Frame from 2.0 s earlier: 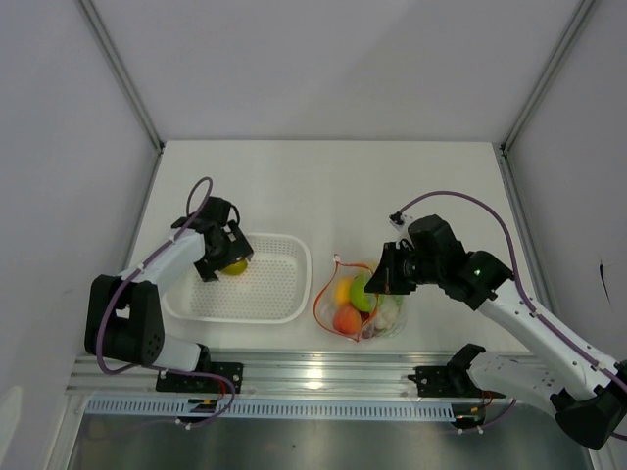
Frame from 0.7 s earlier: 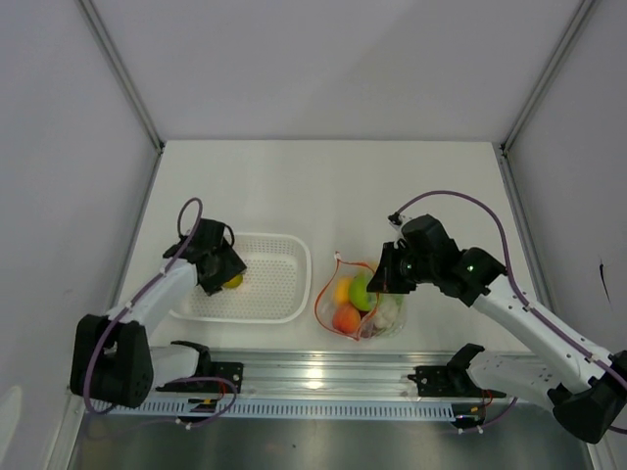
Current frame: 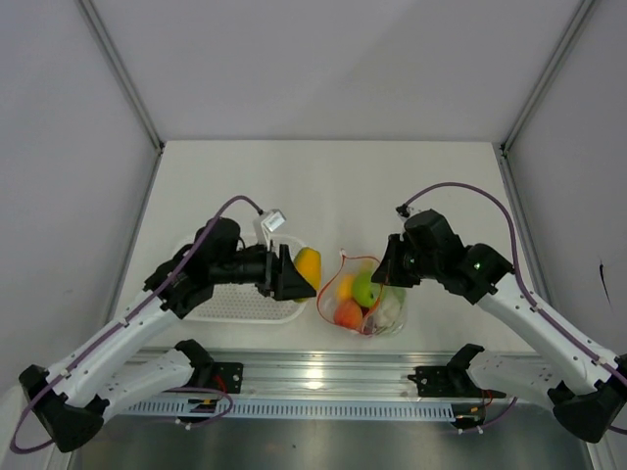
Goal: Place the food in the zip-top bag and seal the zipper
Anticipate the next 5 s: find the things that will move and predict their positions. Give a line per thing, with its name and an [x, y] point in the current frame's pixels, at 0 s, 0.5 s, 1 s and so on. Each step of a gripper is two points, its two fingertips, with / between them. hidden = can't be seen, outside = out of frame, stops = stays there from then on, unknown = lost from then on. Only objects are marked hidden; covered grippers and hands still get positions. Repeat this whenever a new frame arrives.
yellow-green mango: [306, 273] [332, 288] [340, 285] [342, 292] [345, 299] [347, 301] [348, 304] [351, 304] [363, 303] [373, 274] [380, 266]
clear zip-top bag with orange zipper: [362, 296] [362, 296] [363, 295] [363, 295] [363, 296] [364, 297] [364, 298] [367, 296] [372, 292] [379, 273] [381, 268]
green apple: [368, 289] [370, 289] [371, 287] [372, 286] [373, 288] [374, 290] [374, 291] [375, 290] [382, 281] [389, 255] [394, 248]
red-orange peach: [348, 314] [349, 314] [347, 310] [349, 309] [351, 312] [352, 314] [353, 315] [355, 315] [358, 312] [363, 295] [370, 291]
yellow lemon: [349, 288] [352, 286] [356, 282] [363, 279] [369, 277] [370, 277] [369, 278] [370, 277] [365, 278] [359, 266] [361, 263]
white cauliflower with green leaves: [389, 308] [390, 308] [391, 308] [391, 309] [392, 310] [392, 311] [392, 311] [393, 310] [391, 307] [388, 287] [395, 284]
robot's left gripper: [303, 285]/[315, 291] [329, 303]/[341, 308] [333, 292]/[351, 294] [330, 293]/[353, 297] [312, 274]/[340, 283] [306, 286]/[321, 290] [318, 297]/[327, 300] [336, 302]/[336, 302] [353, 294]/[353, 294] [350, 278]/[350, 278] [353, 287]/[353, 287]
robot's right gripper: [373, 278]/[373, 278] [375, 277]/[375, 277] [375, 279]/[375, 279] [376, 278]/[376, 278] [379, 278]/[379, 278] [381, 279]/[381, 279] [380, 280]/[380, 280] [386, 271]/[386, 271] [401, 268]/[401, 268] [407, 245]/[407, 245] [397, 262]/[397, 262]

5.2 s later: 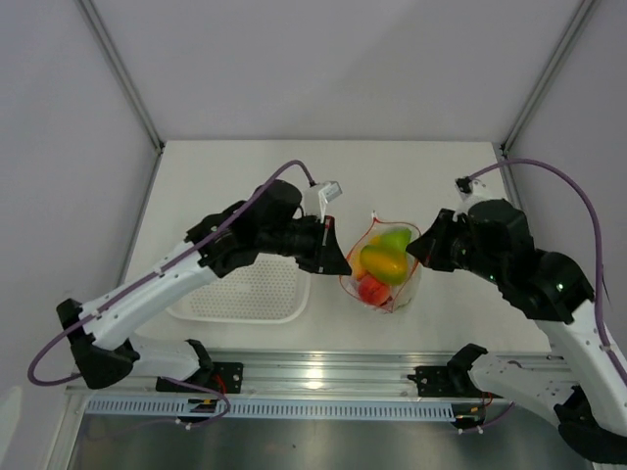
yellow-green mango: [383, 264] [378, 296] [392, 283] [387, 289] [375, 299] [371, 301] [370, 312] [364, 315] stops
clear zip-top bag with orange zipper: [381, 266] [372, 286] [383, 272] [380, 275] [369, 289] [359, 293] [362, 304] [364, 309] stops
green apple: [396, 246] [382, 270] [395, 255] [388, 261] [377, 275] [373, 280] [376, 289] stops
red-orange peach: [373, 290] [359, 304] [368, 293] [363, 297] [355, 306] [347, 307] [350, 319] stops
yellow lemon: [362, 262] [357, 277] [366, 264] [361, 269] [347, 285] [336, 286] [343, 293] [351, 293] stops
white cauliflower with green leaves: [398, 284] [378, 308] [392, 294] [383, 302] [371, 316] [362, 319] [371, 329] [377, 332] stops
robot's left gripper: [351, 272]/[351, 272] [351, 290]/[351, 290] [350, 294]/[350, 294] [355, 273]/[355, 273] [355, 290]/[355, 290] [367, 278]/[367, 278] [366, 288]/[366, 288] [370, 286]/[370, 286] [363, 285]/[363, 285] [348, 291]/[348, 291] [339, 286]/[339, 286]
robot's right gripper: [407, 247]/[407, 247] [393, 272]/[393, 272] [401, 279]/[401, 279] [405, 256]/[405, 256] [391, 278]/[391, 278] [372, 275]/[372, 275] [368, 288]/[368, 288] [366, 292]/[377, 293] [380, 262]/[390, 262] [369, 254]/[381, 252] [362, 253]/[380, 247]

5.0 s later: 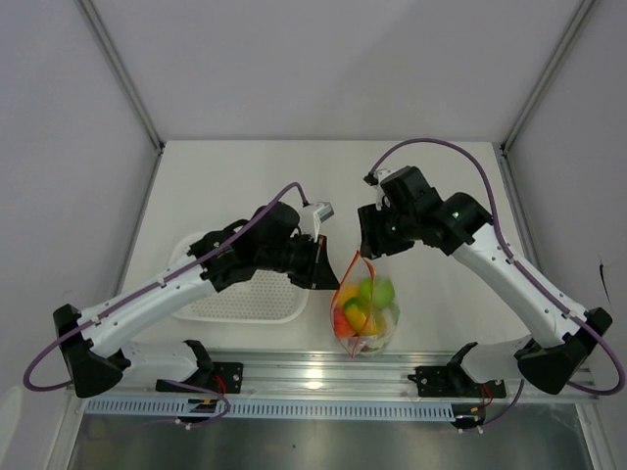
yellow-green mango: [363, 316] [365, 316] [366, 314] [370, 313] [372, 314] [371, 315] [373, 315] [378, 317] [384, 320] [369, 329] [350, 339]
clear zip-top bag with orange zipper: [364, 308] [366, 308] [369, 307] [373, 306] [376, 305] [375, 306] [376, 306] [380, 306] [382, 307] [370, 316] [351, 326]
green apple: [376, 292] [378, 292] [381, 292] [389, 295] [397, 299] [398, 301] [398, 300] [399, 299] [400, 299] [390, 307] [373, 317]
red-orange peach: [347, 322] [348, 322] [351, 318] [353, 313] [352, 307] [351, 307] [353, 309] [359, 312] [364, 316] [351, 321] [334, 329]
yellow lemon: [350, 296] [350, 296] [354, 294] [365, 292] [380, 291] [382, 292] [382, 292] [383, 291] [383, 291] [373, 296] [357, 303]
white cauliflower with green leaves: [377, 331] [377, 331] [378, 330] [381, 330] [385, 330] [385, 331] [385, 331] [387, 330] [390, 329] [382, 335] [366, 344]
robot's left gripper: [339, 286]/[339, 286] [334, 291]/[335, 291] [328, 289]/[336, 292] [338, 281]/[358, 294] [364, 275]/[383, 292] [365, 279]/[390, 298] [368, 282]/[381, 290] [368, 285]/[381, 293] [381, 295]/[381, 295] [364, 303]/[364, 303] [347, 320]/[347, 320]
robot's right gripper: [362, 253]/[379, 247] [359, 259]/[373, 254] [369, 256]/[369, 256] [385, 253]/[385, 253] [393, 256]/[393, 256] [394, 256]/[394, 256] [394, 257]/[394, 257] [395, 256]/[395, 256] [392, 254]/[397, 256] [393, 256]/[417, 256] [366, 280]/[383, 273]

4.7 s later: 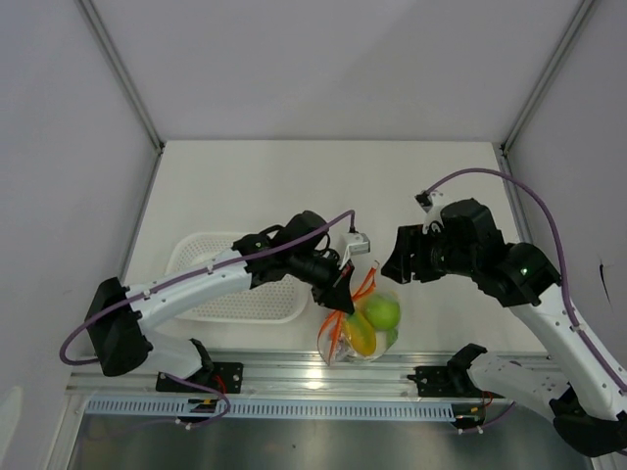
yellow-green mango: [358, 332] [342, 345] [323, 360] [318, 367] [316, 372] [314, 373] [313, 369] [317, 346] [322, 330] stops
clear zip-top bag with orange zipper: [360, 321] [344, 331] [327, 343] [322, 350] [319, 355] [319, 357] [322, 352] [337, 334] [350, 323] stops
green apple: [381, 311] [366, 322] [350, 333] [349, 339] [349, 345] [350, 348] [350, 348] [355, 337] [361, 330] stops
red-orange peach: [343, 324] [325, 333] [306, 344] hidden hidden hidden [319, 335] [330, 322] [339, 312] stops
yellow lemon: [364, 299] [349, 307] [330, 316] [339, 322] [351, 329] [361, 331] [367, 329] [384, 327] [398, 328] stops
white cauliflower with green leaves: [374, 339] [359, 349] [344, 361] [342, 368] [341, 375] [341, 376] [341, 372] [350, 355] [360, 344] stops
robot's left gripper: [354, 311]/[354, 311] [344, 324]/[344, 324] [323, 336]/[323, 336] [312, 346]/[312, 346] [311, 346]/[311, 346] [312, 347]/[312, 347] [313, 346]/[313, 346] [325, 307]/[325, 328] [335, 271]/[341, 289] [361, 269]/[367, 282] [370, 281]/[373, 290]
robot's right gripper: [382, 270]/[403, 266] [360, 286]/[375, 278] [366, 308]/[371, 291] [361, 312]/[359, 292] [351, 309]/[345, 288] [344, 326]/[336, 309] [340, 320]/[340, 320] [349, 306]/[349, 306] [356, 303]/[356, 303] stops

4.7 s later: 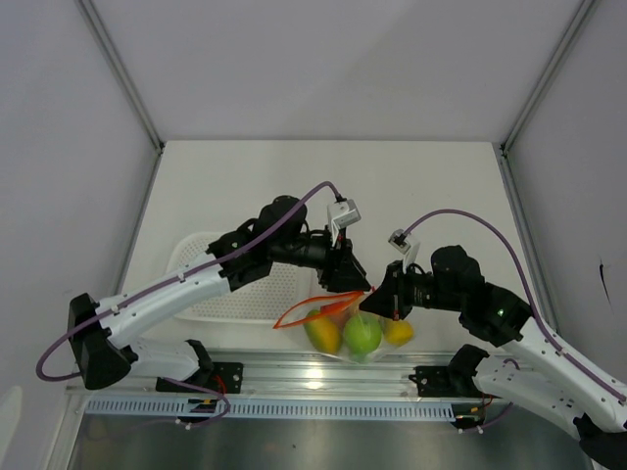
yellow-green mango: [322, 331] [322, 330] [322, 328] [323, 330] [325, 335] [319, 342] [313, 347] [307, 347] [305, 347] [305, 344] [306, 341]
clear zip-top bag with orange zipper: [350, 324] [350, 324] [350, 323] [350, 324] [349, 323] [344, 330] [338, 337] [332, 339] stops
green apple: [362, 333] [362, 333] [362, 332] [362, 332] [364, 330] [360, 336] [354, 341] [349, 344] stops
red-orange peach: [338, 314] [338, 314] [338, 314] [338, 315] [336, 318] [332, 324] [328, 330] [324, 331] [323, 331] [323, 329] [324, 326]
yellow lemon: [398, 332] [398, 333] [398, 333] [398, 330] [396, 322] [389, 323] [383, 327] [378, 332] [376, 335] [377, 337] [378, 340]
white cauliflower with green leaves: [360, 347] [360, 347] [360, 346] [360, 346] [362, 345] [358, 349] [351, 353] [345, 355] stops
robot's left gripper: [367, 276]/[371, 287] [371, 288]/[372, 291] [371, 290]/[371, 290] [365, 293]/[365, 293] [349, 299]/[349, 299] [341, 308]/[341, 308] [340, 315]/[340, 315] stops
robot's right gripper: [360, 305]/[360, 305] [361, 305]/[361, 305] [362, 303]/[362, 303] [366, 301]/[366, 301] [368, 297]/[368, 297] [361, 300]/[367, 295] [350, 302]/[357, 289] [348, 315]/[351, 305] [345, 316]/[348, 306] [343, 323]/[345, 317] [346, 316]/[346, 316]

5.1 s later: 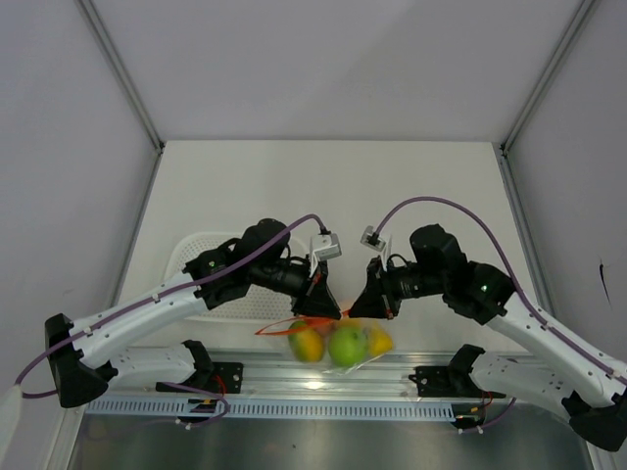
yellow-green mango: [306, 341] [331, 337] [343, 327] [350, 314] [357, 292] [366, 278] [367, 285] [369, 299] [369, 299] [369, 295] [366, 281]
clear zip-top bag with orange zipper: [331, 337] [354, 327] [367, 320] [374, 314] [380, 305] [382, 291] [383, 292] [388, 302] [388, 302] [388, 298] [386, 283]
green apple: [348, 346] [373, 333] [385, 327] [390, 322] [391, 310] [400, 287] [401, 291] [404, 306] [404, 306] [403, 302] [399, 283]
red-orange peach: [324, 326] [350, 317] [363, 308] [370, 301] [376, 290] [380, 281] [383, 283] [395, 290] [395, 290] [393, 287] [388, 276]
yellow lemon: [378, 341] [393, 328] [405, 326] [411, 329] [413, 337] [421, 318] [422, 316] [423, 324] [423, 324] [423, 324] hidden
white cauliflower with green leaves: [343, 356] [365, 346] [376, 341] [379, 337] [375, 330] [380, 316] [382, 320] [383, 330] [383, 330] [383, 327] [381, 318]
robot's left gripper: [341, 316]/[341, 316] [333, 316]/[333, 316] [317, 315]/[317, 315] [307, 304]/[309, 306] [284, 268]/[311, 287] [273, 272]/[300, 291] [273, 278]/[300, 295] [277, 285]/[303, 301] [279, 286]/[305, 301] [286, 287]/[311, 302] [288, 287]/[312, 302]
robot's right gripper: [349, 312]/[349, 312] [384, 293]/[384, 293] [404, 286]/[404, 286] [406, 285]/[406, 285] [407, 270]/[407, 270] [410, 246]/[411, 246] [394, 233]/[431, 238] [425, 243]/[462, 255] [408, 273]/[439, 282] [395, 317]/[421, 329] [378, 307]/[409, 318]

